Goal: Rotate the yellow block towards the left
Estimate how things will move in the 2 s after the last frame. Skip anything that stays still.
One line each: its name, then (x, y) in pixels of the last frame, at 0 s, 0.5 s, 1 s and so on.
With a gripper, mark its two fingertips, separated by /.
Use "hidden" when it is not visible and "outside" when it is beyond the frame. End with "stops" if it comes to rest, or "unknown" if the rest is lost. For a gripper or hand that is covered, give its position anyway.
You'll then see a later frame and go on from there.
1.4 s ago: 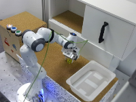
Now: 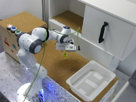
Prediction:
gripper: (67, 52)/(64, 52) (67, 49)/(64, 50) (66, 51)/(64, 53) (67, 53)/(65, 55) (66, 54)/(64, 55)

